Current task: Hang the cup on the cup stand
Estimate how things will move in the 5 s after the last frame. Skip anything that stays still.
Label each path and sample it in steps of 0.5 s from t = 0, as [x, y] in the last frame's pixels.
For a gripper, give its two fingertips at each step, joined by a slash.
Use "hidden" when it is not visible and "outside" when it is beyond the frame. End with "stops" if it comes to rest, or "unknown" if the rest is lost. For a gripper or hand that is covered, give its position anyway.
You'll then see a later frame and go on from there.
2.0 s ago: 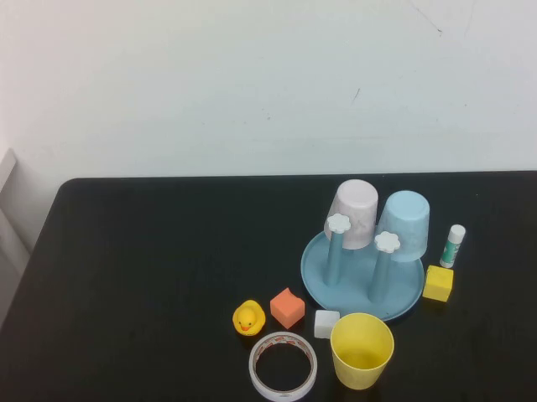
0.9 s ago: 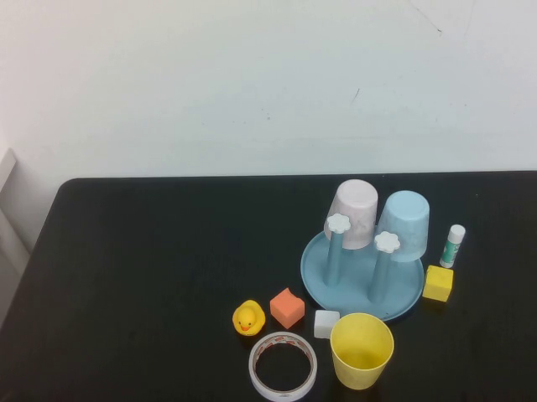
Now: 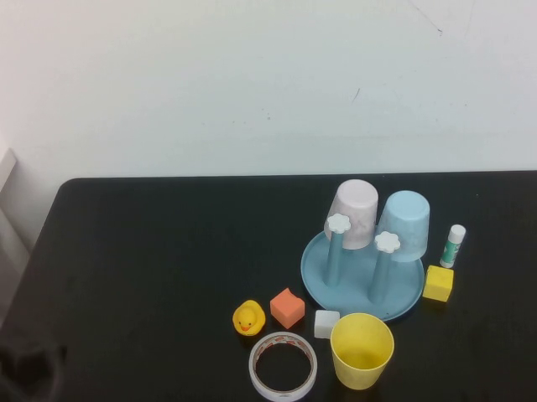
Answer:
yellow plastic cup: [362, 350] [362, 350] [362, 350] [362, 350] [360, 344] [370, 314] [332, 249] [327, 238] [325, 237] [315, 231] [314, 233]
robot's left gripper: [56, 356]/[56, 356] [126, 280]/[126, 280] [292, 300]/[297, 307] [332, 305]/[368, 333] [340, 340]/[347, 345] [362, 294]/[363, 295] [307, 216]/[307, 217] [299, 203]/[299, 203] [297, 201]/[298, 202] [287, 194]/[288, 195] [285, 198]/[286, 199]
robot's right gripper: outside outside outside outside outside outside outside [513, 358]/[519, 377] [396, 211]/[400, 265] [350, 176]/[359, 230] [350, 180]/[362, 225]

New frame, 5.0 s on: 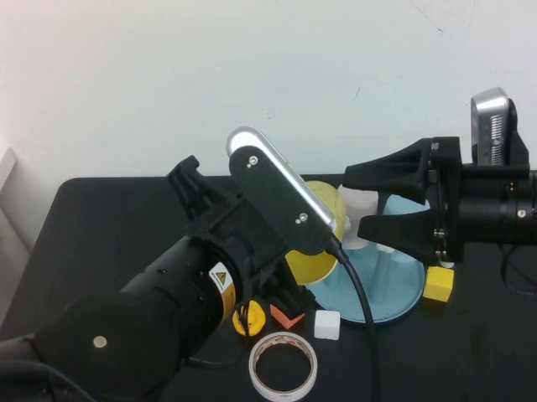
yellow plastic cup: [314, 233] [301, 222] [290, 212] [275, 275] [324, 279] [222, 214] [235, 228] [230, 232] [214, 228] [213, 229] [210, 224]
robot's left gripper: [285, 198]/[286, 199] [270, 190]/[271, 190] [257, 182]/[258, 182] [251, 241]/[251, 242] [301, 239]/[302, 240] [195, 194]/[196, 195] [211, 211]/[212, 212] [208, 216]/[209, 216] [197, 215]/[198, 215] [187, 215]/[188, 215] [187, 211]/[188, 211]
robot's right gripper: [350, 180]/[362, 225] [351, 180]/[366, 223] [351, 180]/[366, 222] [351, 180]/[366, 222] [351, 181]/[367, 222] [351, 181]/[367, 221] [350, 184]/[366, 224] [345, 202]/[361, 243] [235, 221]/[259, 252] [247, 165]/[276, 187] [232, 195]/[256, 226]

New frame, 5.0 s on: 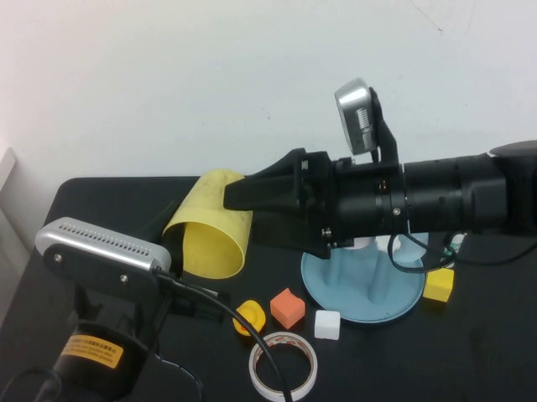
yellow plastic cup: [210, 224] [218, 226] [224, 227] [230, 228] [227, 216] [286, 154] [321, 168] [335, 193] [337, 222] [336, 244] [337, 244]
robot's left gripper: [187, 211]/[188, 211] [193, 211]/[194, 211] [202, 212]/[202, 212] [206, 211]/[207, 211] [201, 206]/[211, 210] [171, 186]/[207, 206] [184, 358]/[184, 358] [185, 364]/[185, 364] [185, 365]/[186, 365] outside outside
robot's right gripper: [232, 195]/[256, 226] [238, 189]/[264, 225] [232, 173]/[258, 212] [210, 183]/[236, 224] [207, 175]/[232, 208] [263, 124]/[279, 139] [297, 154]/[315, 122] [304, 196]/[326, 170] [309, 212]/[330, 185] [308, 208]/[333, 181] [370, 117]/[371, 116]

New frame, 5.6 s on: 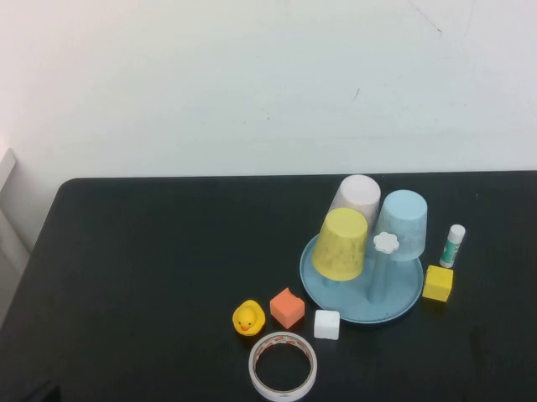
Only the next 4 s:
robot's left gripper: [50, 389]/[50, 389] [50, 389]/[50, 389] [50, 389]/[50, 389] [49, 389]/[50, 389] [49, 389]/[50, 389] [49, 389]/[50, 389] [49, 389]/[50, 389] [23, 399]/[23, 399] outside

